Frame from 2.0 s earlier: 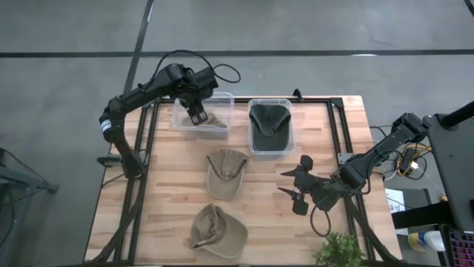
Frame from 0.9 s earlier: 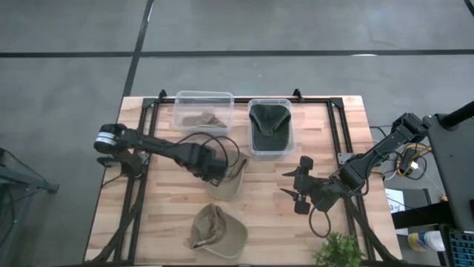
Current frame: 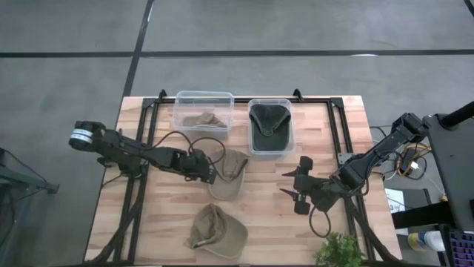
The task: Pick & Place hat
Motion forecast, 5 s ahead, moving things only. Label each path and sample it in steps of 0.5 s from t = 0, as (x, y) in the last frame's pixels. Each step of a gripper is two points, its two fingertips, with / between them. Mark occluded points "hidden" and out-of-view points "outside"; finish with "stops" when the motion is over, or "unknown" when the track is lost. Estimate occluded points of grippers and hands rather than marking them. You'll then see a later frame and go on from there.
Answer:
tan baseball cap: (227, 174) (227, 173) (227, 172) (223, 159) (214, 135) (209, 120) (207, 109) stops
robot's left gripper: (206, 174)/(211, 176) (210, 175)/(212, 176) (210, 169)/(210, 169) (203, 155)/(203, 155) (192, 126)/(192, 126) (192, 106)/(192, 106) (189, 95)/(189, 95) (192, 93)/(192, 95) (192, 86)/(193, 92) (207, 118)/(209, 125) (221, 150)/(222, 157)
robot's right gripper: (280, 189)/(282, 176) (280, 189)/(282, 176) (280, 189)/(282, 176) (280, 189)/(282, 176) (280, 189)/(282, 176) (280, 189)/(282, 176) (279, 189)/(282, 176) (279, 189)/(282, 176) (280, 189)/(282, 177) (280, 189)/(282, 177) (280, 202)/(280, 190)

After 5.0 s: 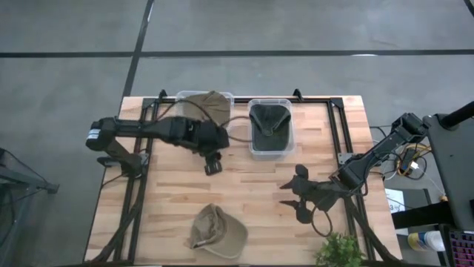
tan baseball cap: (218, 232) (218, 232) (218, 232) (218, 232) (215, 233) (211, 230) (211, 205) (215, 157) (213, 142) (205, 140) (205, 136)
robot's left gripper: (219, 148)/(221, 155) (232, 176)/(233, 183) (227, 191)/(228, 199) (221, 199)/(221, 207) (219, 203)/(219, 211) (219, 203)/(219, 211) (222, 204)/(222, 212) (216, 208)/(215, 218) (215, 181)/(217, 190) (214, 161)/(218, 168) (210, 156)/(210, 156)
robot's right gripper: (280, 201)/(280, 189) (272, 214)/(271, 201) (253, 220)/(253, 208) (237, 222)/(238, 210) (233, 221)/(234, 210) (234, 219)/(234, 218) (231, 191)/(231, 191) (245, 149)/(245, 149) (254, 134)/(254, 134) (243, 139)/(243, 139) (243, 141)/(243, 140)

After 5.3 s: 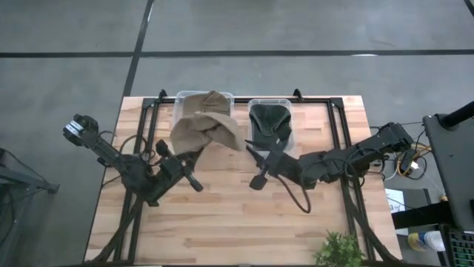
tan baseball cap: (207, 133) (204, 131) (216, 133) (233, 125) (239, 128) (242, 143) (245, 152) (248, 151) (251, 144) (255, 134) (251, 124)
robot's left gripper: (203, 148)/(203, 148) (195, 140)/(195, 140) (206, 142)/(206, 142) (214, 131)/(214, 131) (213, 141)/(213, 141) (217, 152)/(217, 152) (218, 164)/(218, 164) (221, 160)/(222, 161) (222, 140)/(225, 146) (217, 119)/(220, 127) (209, 127)/(211, 134)
robot's right gripper: (243, 143)/(244, 141) (252, 160)/(255, 147) (262, 171)/(264, 159) (269, 181)/(267, 171) (269, 173)/(267, 168) (258, 179)/(253, 178) (253, 173)/(249, 172) (252, 170)/(252, 170) (253, 165)/(253, 165) (253, 154)/(253, 154) (256, 134)/(256, 134)

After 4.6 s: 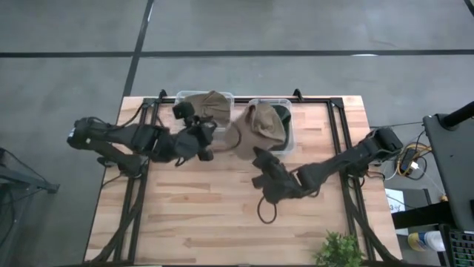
tan baseball cap: (256, 131) (249, 122) (246, 124) (244, 131) (241, 137) (238, 137) (224, 113) (214, 111) (220, 119) (233, 133) (233, 136)
robot's left gripper: (213, 117)/(217, 125) (210, 131)/(212, 137) (217, 139)/(218, 144) (224, 150)/(224, 155) (224, 151)/(223, 155) (225, 151)/(225, 152) (213, 130)/(213, 130) (196, 123)/(196, 123) (204, 133)/(204, 133) (215, 147)/(215, 147) (217, 148)/(217, 148)
robot's right gripper: (255, 148)/(255, 148) (256, 135)/(256, 135) (256, 143)/(256, 143) (255, 149)/(255, 149) (255, 154)/(255, 154) (253, 154)/(253, 154) (258, 151)/(257, 144) (262, 150)/(260, 141) (260, 157)/(257, 147) (252, 147)/(251, 137) (252, 153)/(250, 145)

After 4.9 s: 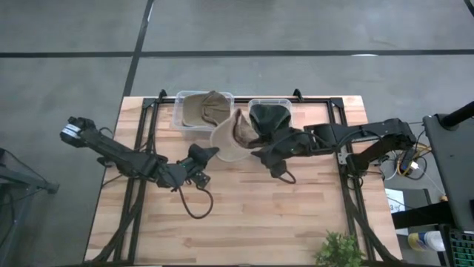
tan baseball cap: (233, 136) (233, 133) (233, 132) (232, 132) (232, 131) (236, 126) (241, 105) (241, 104) (242, 105) stops
robot's left gripper: (218, 148)/(218, 149) (216, 146)/(216, 146) (217, 146)/(217, 146) (216, 145)/(216, 146) (217, 145)/(217, 145) (216, 136)/(217, 140) (207, 127)/(211, 132) (217, 139)/(220, 142) (220, 138)/(222, 141) stops
robot's right gripper: (252, 152)/(250, 144) (258, 151)/(256, 143) (252, 150)/(250, 142) (253, 148)/(251, 140) (250, 144)/(249, 140) (252, 139)/(252, 139) (254, 123)/(254, 123) (253, 120)/(253, 120) (254, 123)/(254, 123) (251, 130)/(251, 129) (253, 129)/(253, 129)

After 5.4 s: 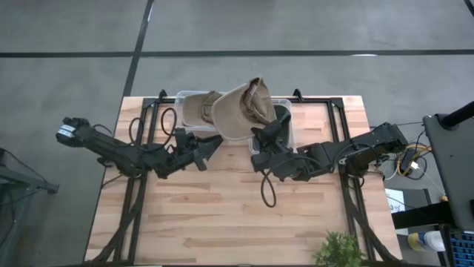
tan baseball cap: (244, 111) (244, 111) (246, 111) (247, 114) (244, 118) (238, 119) (222, 111) (209, 108) stops
robot's left gripper: (220, 135)/(222, 137) (221, 137)/(223, 139) (224, 141)/(225, 144) (223, 138)/(225, 142) (222, 133)/(224, 136) (223, 132)/(223, 132) (206, 120)/(206, 120) (193, 115)/(193, 115) (188, 112)/(188, 112) (189, 115)/(192, 114) (180, 106)/(188, 105)
robot's right gripper: (252, 131)/(252, 130) (254, 130)/(254, 129) (254, 130)/(254, 130) (257, 130)/(257, 129) (254, 135)/(254, 135) (250, 139)/(250, 139) (258, 140)/(259, 133) (263, 142)/(265, 133) stops

